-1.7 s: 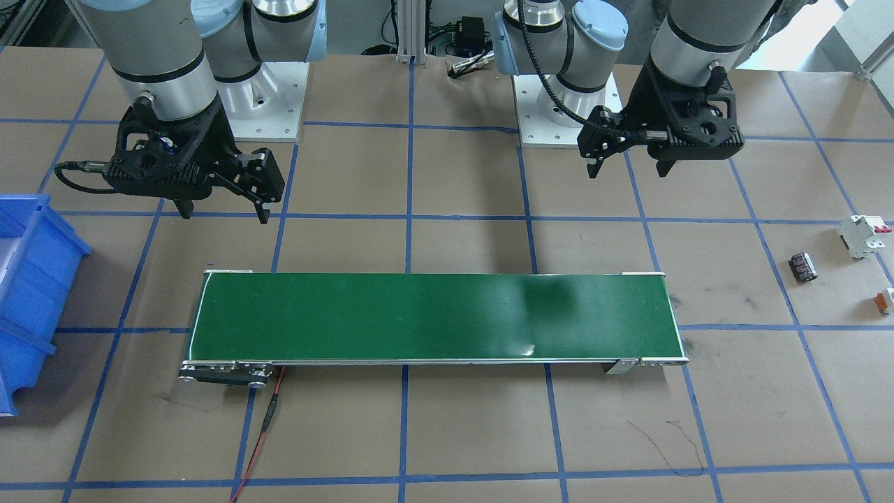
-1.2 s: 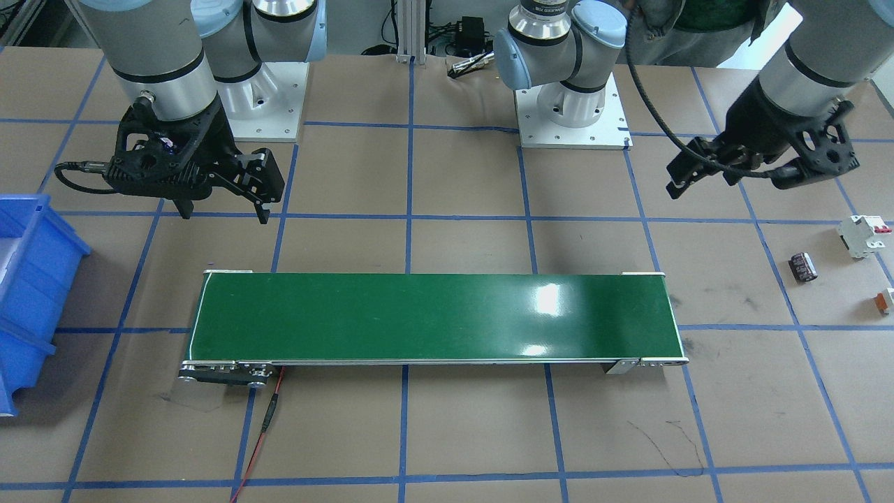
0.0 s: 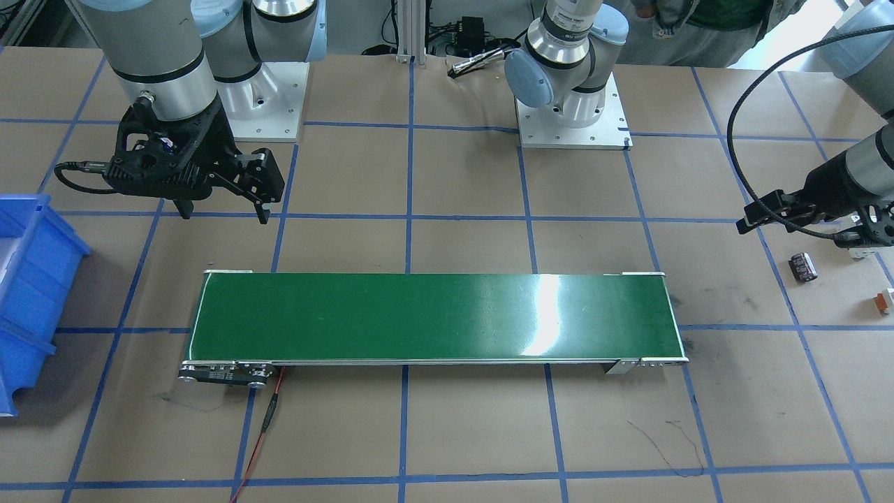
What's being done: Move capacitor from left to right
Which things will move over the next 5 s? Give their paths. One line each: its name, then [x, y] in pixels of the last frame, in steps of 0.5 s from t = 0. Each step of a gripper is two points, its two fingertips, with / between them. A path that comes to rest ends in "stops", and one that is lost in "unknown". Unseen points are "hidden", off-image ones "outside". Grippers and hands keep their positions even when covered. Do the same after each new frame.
robot's left gripper: [784, 228]/[740, 229] [794, 227]/[755, 229] [818, 236]/[780, 238] [832, 250]/[792, 254] [831, 260]/[793, 263] [828, 267]/[790, 270] [826, 268]/[788, 270] [818, 267]/[780, 268] stops

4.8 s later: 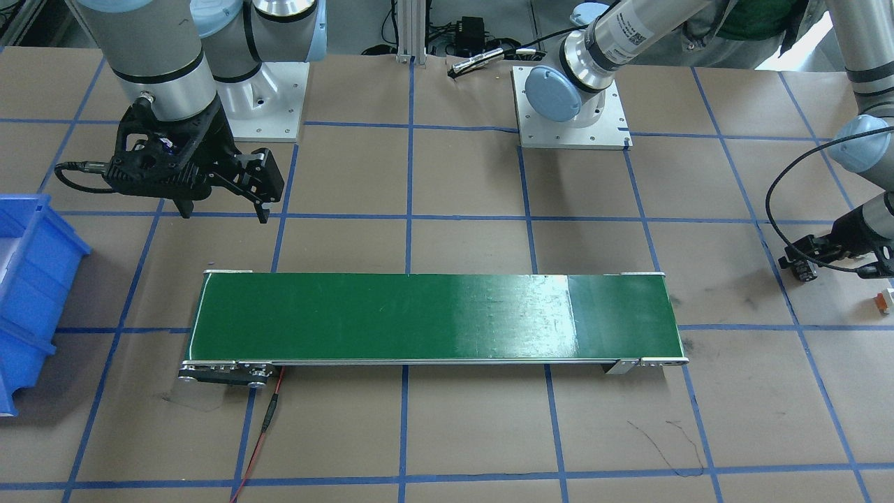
small black capacitor: [803, 267] [803, 267] [805, 266] [801, 256] [787, 240] [719, 258] [652, 276] [631, 292] [622, 307] [624, 320] [617, 325]
robot's left gripper: [815, 264]/[781, 265] [813, 266]/[785, 268] [804, 267]/[791, 268] [816, 256]/[802, 257] [790, 236]/[775, 239] [725, 258]/[709, 263] [658, 282]/[640, 284] [637, 303]/[618, 302] [635, 313]/[616, 311] [637, 323]/[618, 323] [636, 324]/[617, 325]

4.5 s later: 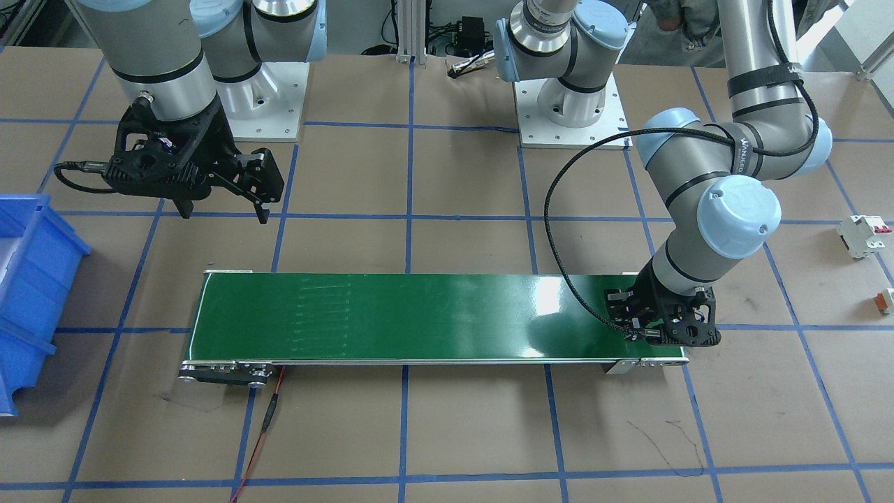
small black capacitor: [624, 320] [618, 324] [611, 329] [592, 329] [569, 329] [547, 328] [526, 328] [505, 328] [482, 328] [459, 328] [436, 328]
robot's left gripper: [637, 323]/[618, 322] [636, 324]/[618, 325] [651, 321]/[605, 324] [675, 295]/[619, 300] [715, 271]/[653, 277] [707, 242]/[645, 249] [667, 228]/[605, 230] [649, 214]/[587, 215] [651, 205]/[589, 206] stops
robot's right gripper: [263, 220]/[193, 215] [263, 220]/[193, 215] [262, 219]/[192, 215] [261, 220]/[191, 215] [261, 223]/[190, 224] [252, 234]/[185, 238] [248, 245]/[186, 255] [252, 258]/[193, 269] [253, 273]/[196, 284] [263, 274]/[209, 286] [272, 272]/[221, 284]

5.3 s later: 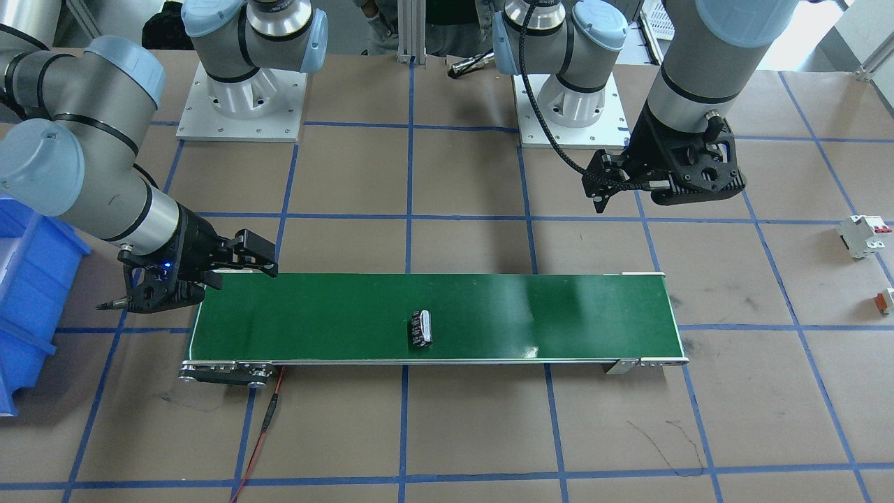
small black capacitor: [420, 328] [398, 328] [376, 328] [354, 328] [331, 328] [308, 328] [288, 327] [268, 326] [245, 323] [167, 314] [89, 305]
robot's left gripper: [662, 201]/[600, 208] [662, 205]/[600, 212] [644, 213]/[583, 215] [630, 214]/[570, 213] [632, 209]/[571, 209] [632, 208]/[571, 207] [631, 211]/[570, 210] [630, 212]/[570, 211] [632, 208]/[571, 207] stops
robot's right gripper: [276, 272]/[225, 283] [276, 277]/[226, 287] [275, 284]/[226, 293] [277, 291]/[228, 298] [282, 301]/[235, 304] [281, 317]/[234, 321] [279, 325]/[233, 331] [277, 323]/[237, 329] [271, 305]/[253, 307] [243, 300]/[223, 302] [160, 295]/[136, 295]

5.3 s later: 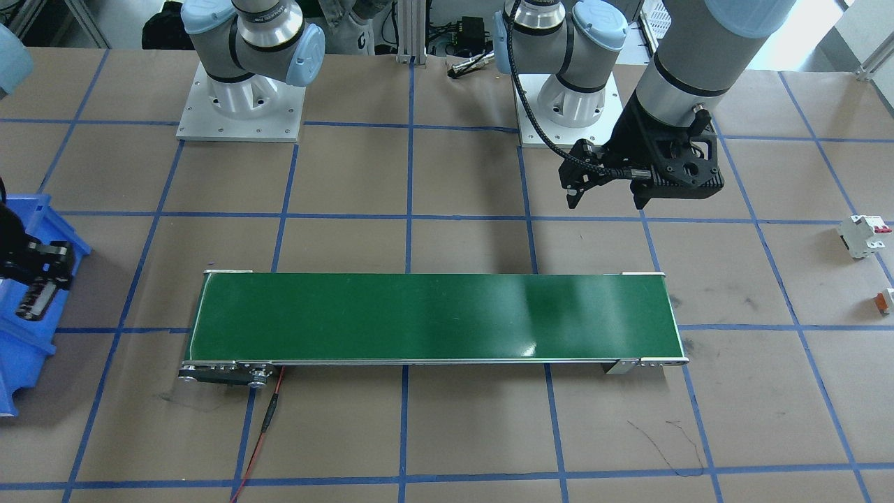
robot's right gripper: [73, 286]/[47, 285] outside outside outside outside outside outside outside outside [53, 241]/outside [137, 239]/[62, 235]

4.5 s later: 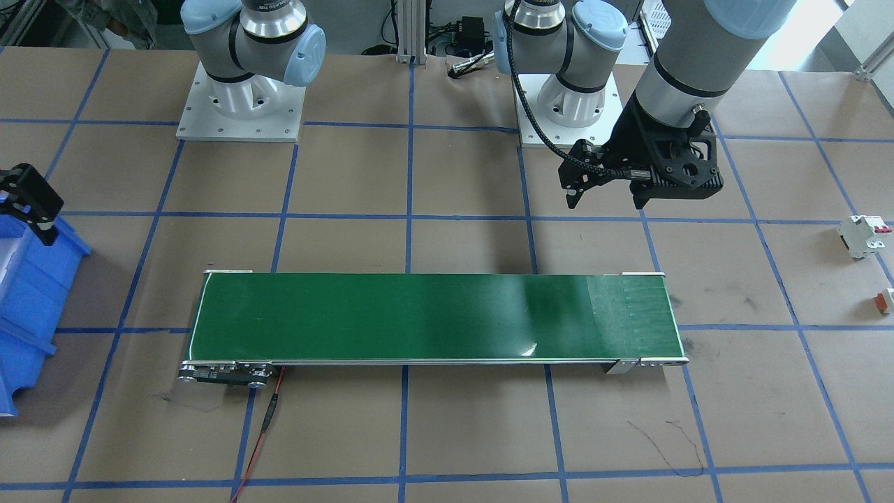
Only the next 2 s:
robot's right gripper: [45, 241]/outside [132, 239]/[56, 235] [213, 231]/[140, 227] [250, 226]/[179, 221] [251, 226]/[180, 222]

